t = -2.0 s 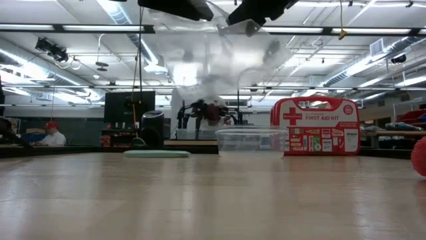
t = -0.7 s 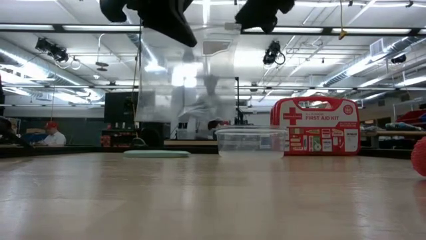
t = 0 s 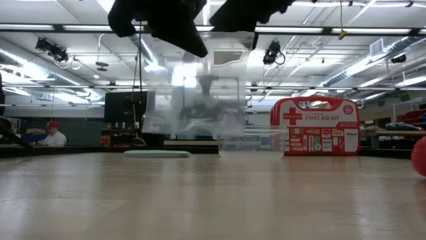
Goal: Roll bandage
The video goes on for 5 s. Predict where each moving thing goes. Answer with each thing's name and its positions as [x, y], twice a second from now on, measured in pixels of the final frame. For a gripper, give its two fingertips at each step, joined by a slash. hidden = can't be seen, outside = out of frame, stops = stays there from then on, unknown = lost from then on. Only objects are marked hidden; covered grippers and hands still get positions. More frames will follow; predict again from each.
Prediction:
clear plastic zip bag: [197, 83] [202, 87] [206, 87] [208, 90] [211, 112] [212, 120] [210, 111] [214, 101] [220, 92] [214, 88] [206, 85]
robot's left gripper: [204, 56]/[204, 56] [213, 57]/[213, 57] [217, 52]/[217, 52] [213, 53]/[213, 53] [210, 91]/[210, 91] [206, 116]/[206, 116] [198, 91]/[198, 91] [218, 39]/[218, 39] [212, 29]/[212, 29] [211, 26]/[211, 26] [208, 21]/[208, 21]
robot's right gripper: [212, 23]/[212, 33] [217, 44]/[217, 52] [225, 65]/[225, 65] [226, 67]/[226, 68] [240, 77]/[240, 79] [285, 88]/[281, 91] outside/[401, 97] outside outside outside outside

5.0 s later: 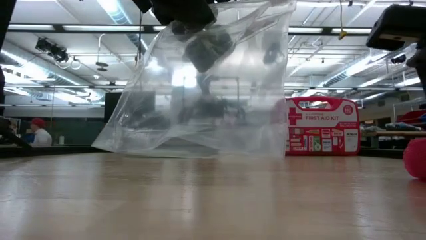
clear plastic zip bag: [206, 85] [218, 93] [222, 100] [211, 108] [202, 113] [200, 114] [210, 98] [226, 72] [214, 33] [200, 7] [191, 6]
red bandage roll: [423, 159] [422, 158] [421, 158] [423, 157] hidden [425, 155] [386, 120] [321, 63] [290, 36] [275, 24] [272, 26]
robot's left gripper: [208, 21]/[208, 21] [214, 26]/[214, 26] [226, 45]/[226, 45] [216, 50]/[216, 50] [209, 57]/[209, 57] [208, 57]/[208, 57] [207, 53]/[207, 53] [225, 20]/[225, 20] outside outside outside
robot's right gripper: outside outside/[425, 75] outside outside outside outside outside [324, 76]/[318, 72] [279, 48]/[276, 41] [275, 30]/[270, 20] [273, 25]/[267, 14]

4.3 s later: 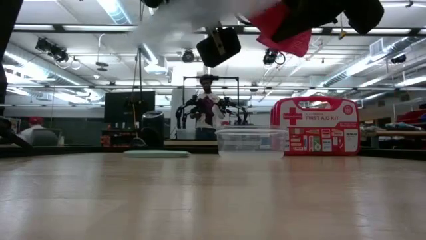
clear plastic zip bag: [203, 8] [195, 6] [186, 5] [185, 7] [211, 26] [226, 38] [224, 41] [216, 32] [210, 31] [220, 33] [231, 45]
red bandage roll: [276, 23] [273, 25] [270, 27] [268, 27] [271, 21] [274, 19] [278, 22] [278, 28] [274, 33] stops
robot's left gripper: outside outside outside outside [233, 2]/[233, 2] outside outside outside [238, 10]/[238, 10] [245, 11]/[245, 11] [254, 4]/[254, 4]
robot's right gripper: [274, 37]/[270, 29] [278, 28]/[271, 17] [263, 37]/[259, 29] [268, 43]/[262, 36] [270, 19]/[262, 15] [274, 34]/[268, 30] [284, 39]/[275, 38] [274, 40]/[265, 38] [278, 63]/[268, 58] [273, 56]/[263, 49] [269, 52]/[261, 44]

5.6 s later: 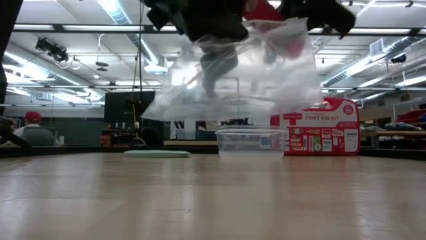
clear plastic zip bag: [240, 75] [238, 100] [242, 105] [250, 97] [258, 89] [262, 87] [266, 86] [232, 100] [216, 110] [220, 113] [236, 109]
red bandage roll: [274, 23] [291, 21] [290, 18] [275, 15] [261, 12] [268, 24] [275, 36] [309, 90] [332, 130] [326, 147] [325, 150]
robot's left gripper: [244, 37]/[244, 37] [236, 90]/[236, 90] [267, 51]/[267, 51] [270, 47]/[270, 47] [260, 57]/[260, 57] [266, 47]/[266, 47] [263, 52]/[263, 52] [230, 58]/[230, 58] [228, 61]/[228, 61] [228, 71]/[228, 70] [243, 72]/[243, 72]
robot's right gripper: [275, 44]/[272, 38] [297, 45]/[292, 46] outside/[285, 7] outside [250, 8]/[253, 16] [257, 38]/[260, 42] [270, 47]/[272, 51] [329, 105]/[328, 108] [345, 148]/[341, 148] [333, 111]/[328, 118] [292, 59]/[285, 68]

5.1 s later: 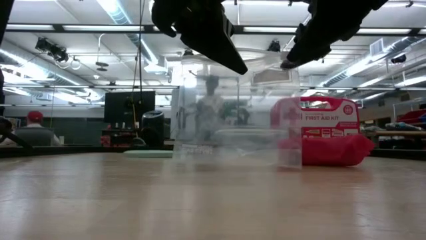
clear plastic zip bag: [240, 108] [244, 105] [248, 109] [252, 107] [253, 87] [254, 86] [253, 87] [261, 81] [253, 88] [263, 76] [273, 65]
robot's left gripper: [244, 72]/[244, 72] [249, 67]/[249, 67] [252, 44]/[250, 41] [215, 45]/[209, 40] [206, 52]/[203, 49] [205, 51]/[205, 51] [207, 52]/[207, 52] [216, 47]/[216, 47] [222, 43]/[222, 43] [238, 31]/[238, 31] [238, 34]/[238, 34]
robot's right gripper: [289, 59]/[283, 68] [280, 66]/[280, 67] [285, 72]/[284, 72] [287, 71]/[286, 71] [289, 50]/[288, 51] [289, 49]/[288, 50] [284, 24]/[281, 30] [271, 22]/[270, 29] [271, 49]/[268, 56] [272, 44]/[266, 49] [274, 30]/[264, 35]

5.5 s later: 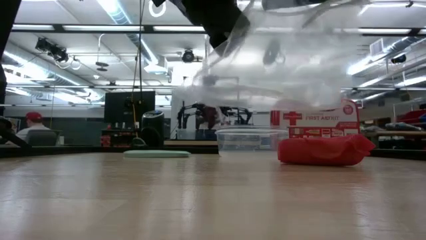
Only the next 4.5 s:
clear plastic zip bag: [283, 53] [276, 48] [269, 42] [271, 54] [270, 73] [261, 92] [265, 107] [280, 118] [294, 130] [311, 130]
robot's left gripper: [245, 26]/[245, 26] [254, 16]/[254, 16] [260, 24]/[260, 24] [258, 39]/[258, 39] [258, 39]/[258, 39] [258, 44]/[258, 44] [254, 75]/[254, 75] [251, 97]/[251, 97] stops
robot's right gripper: [287, 1]/[265, 4] outside [291, 7]/[270, 14] [280, 22]/[269, 40] [277, 38]/[271, 61] [280, 47]/[272, 68] [280, 81]/[270, 97] [284, 80]/[274, 96] [289, 78]/[279, 95] [320, 90]/[312, 98]

